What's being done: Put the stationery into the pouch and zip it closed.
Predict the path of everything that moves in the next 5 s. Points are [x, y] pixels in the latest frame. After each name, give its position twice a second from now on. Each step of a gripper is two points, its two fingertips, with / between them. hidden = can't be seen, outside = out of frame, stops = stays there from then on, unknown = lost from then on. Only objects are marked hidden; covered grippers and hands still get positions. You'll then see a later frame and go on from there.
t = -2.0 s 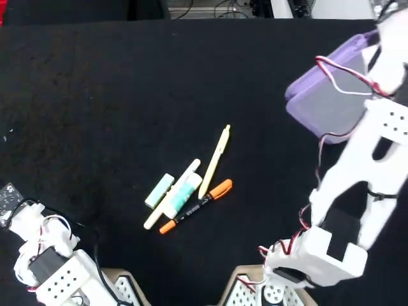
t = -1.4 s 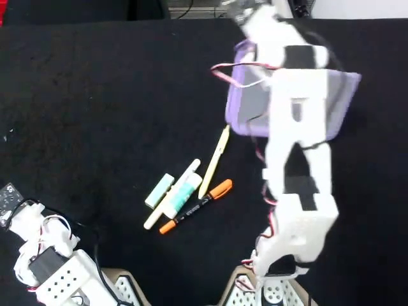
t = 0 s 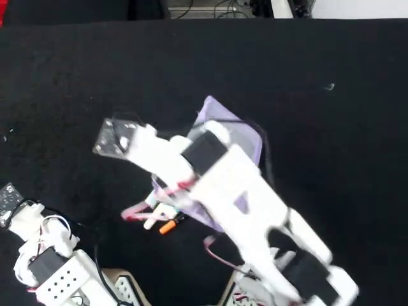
purple mesh zipper pouch: [212, 163] [227, 160] [233, 160] [243, 156] [243, 154] [240, 139] [248, 139] stops
left gripper: [31, 215]/[34, 212] [61, 200]/[66, 198] [109, 185]/[120, 187] [145, 179]/[174, 192] [174, 180]/[205, 207] [164, 160]/[198, 181] [177, 159]/[209, 181] [179, 159]/[207, 181] [183, 163]/[210, 187] [187, 166]/[212, 192] [185, 167]/[210, 192]
right gripper: [180, 195]/[184, 191] [201, 199]/[204, 194] [206, 201]/[209, 197] [217, 193]/[221, 188] stops

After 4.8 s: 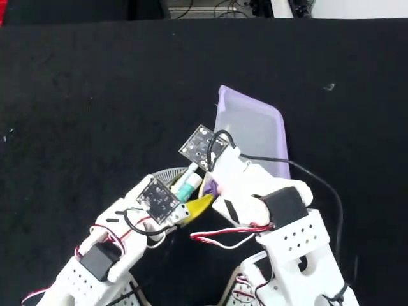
purple mesh zipper pouch: [249, 142] [247, 141] [252, 140] [253, 140] [254, 140] [255, 140] [255, 139] [262, 138] [270, 137] [277, 137] [290, 139]
left gripper: [189, 168]/[214, 196] [178, 164]/[206, 187] [193, 166]/[211, 182] [195, 162]/[208, 173] [197, 158]/[205, 165] [198, 155]/[203, 158] [199, 155]/[206, 160] [202, 156]/[221, 170] [214, 155]/[234, 172] [231, 151]/[243, 162] [245, 141]/[249, 145]
right gripper: [217, 192]/[220, 187] [217, 192]/[220, 187] [217, 192]/[220, 187] [229, 191]/[232, 187] [240, 190]/[244, 186] [252, 190]/[256, 186] [260, 194]/[264, 190] [254, 196]/[258, 192] stops

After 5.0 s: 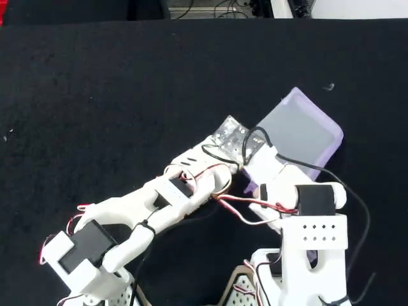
purple mesh zipper pouch: [290, 139] [259, 127] [228, 114] [193, 111] [158, 110] [122, 109] [99, 109] [79, 109] [70, 108] [85, 107] [125, 106]
yellow pen: hidden hidden [215, 161] [215, 161] [215, 161] [215, 161] [215, 161] [215, 161] [215, 161] [219, 159] [234, 148]
orange and black marker: [196, 207] [196, 207] [196, 207] [196, 207] [196, 207] [196, 207] [196, 207] [196, 207] [196, 206] [197, 208] [203, 216]
left gripper: [245, 141]/[249, 145] [216, 128]/[219, 136] [186, 115]/[189, 127] [152, 113]/[155, 123] [117, 112]/[121, 120] [82, 112]/[86, 117] [60, 113]/[64, 116] [42, 113]/[46, 116] [34, 113]/[38, 116] [48, 110]/[52, 114] [84, 106]/[88, 110]
right gripper: [256, 196]/[259, 192] [263, 190]/[267, 186] [271, 185]/[275, 181] [263, 175]/[275, 170] [251, 164]/[273, 157] [240, 154]/[271, 144] [230, 147]/[261, 141] [222, 140]/[248, 140] [220, 134]/[238, 137] [228, 128]/[236, 130] [236, 116]/[244, 117]

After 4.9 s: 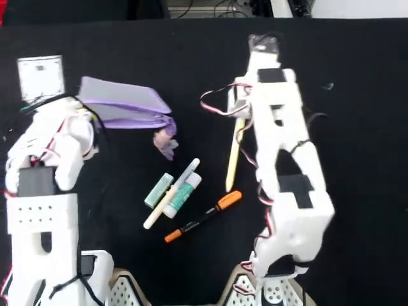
purple mesh zipper pouch: [122, 105] [133, 108] [144, 112] [154, 115] [153, 115] [152, 115] [141, 113] [87, 108] [46, 109] [49, 109] [62, 108]
yellow pen: [235, 152] [227, 132] [218, 113] [210, 94] [193, 108] [176, 121] [162, 133] hidden hidden hidden hidden
left gripper: [82, 106]/[86, 109] [93, 108]/[97, 112] [104, 110]/[108, 114] [115, 112]/[119, 117] [114, 112]/[118, 116] [114, 112]/[118, 116] [102, 111]/[106, 115] [47, 110]/[52, 113] [6, 114]/[11, 117] [9, 114]/[14, 117] [23, 112]/[28, 115]
right gripper: [237, 119]/[245, 120] [231, 106]/[243, 105] [224, 94]/[241, 91] [218, 82]/[238, 76] [192, 97]/[217, 82] [165, 112]/[196, 88] [150, 123]/[186, 92] [177, 125]/[217, 97] [189, 149]/[224, 139] [186, 164]/[211, 161] [180, 169]/[201, 168]

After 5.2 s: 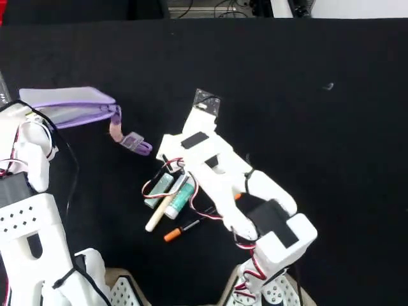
purple mesh zipper pouch: [67, 107] [67, 108] [81, 105] [112, 105] [136, 106] [137, 107] [137, 108] [136, 107] [125, 107] [115, 106] [110, 105]
cream pen with white cap: [171, 195] [171, 194] [176, 171] [199, 131] [203, 109] [175, 112] [158, 102] [138, 113] [120, 112] [111, 111] [106, 110]
left gripper: [29, 111]/[33, 114] [29, 111]/[33, 114] [44, 106]/[48, 109] [75, 102]/[79, 105] [97, 101]/[102, 105] [99, 101]/[103, 105] [99, 101]/[104, 105] [99, 101]/[104, 105] [88, 101]/[93, 105] [79, 104]/[83, 107] [74, 105]/[78, 109]
right gripper: [178, 171]/[197, 171] [177, 167]/[189, 168] [178, 139]/[188, 141] [204, 91]/[215, 91] [213, 73]/[227, 68] [184, 89]/[198, 81] [163, 80]/[177, 72] [131, 114]/[147, 97] [145, 128]/[183, 92] [188, 174]/[208, 139] [216, 208]/[218, 179]

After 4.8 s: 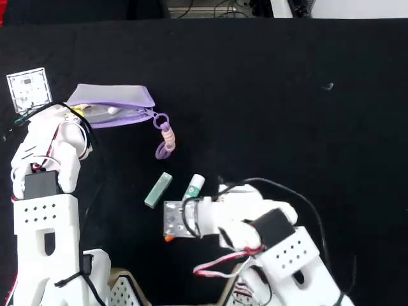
orange and black marker: [203, 215] [203, 215] [203, 215] [199, 209] [202, 202] [215, 173] [207, 154] [193, 140] [190, 144] [169, 140] hidden
green and white glue stick: [189, 199] [189, 199] [189, 199] [181, 194] [175, 189] [176, 179] stops
left gripper: [74, 105]/[78, 109] [74, 105]/[78, 109] [74, 105]/[78, 109] [74, 105]/[78, 109] [74, 105]/[78, 109] [74, 105]/[78, 109] [77, 107]/[82, 111] [81, 110]/[85, 114] stops
right gripper: [215, 207]/[219, 177] [218, 209]/[217, 182] [220, 212]/[215, 187] [220, 208]/[216, 192] [226, 203]/[224, 193] [237, 177]/[237, 169] [227, 163]/[229, 155] [212, 153]/[215, 145] [210, 156]/[214, 148] [191, 151]/[195, 143] [169, 137]/[172, 129]

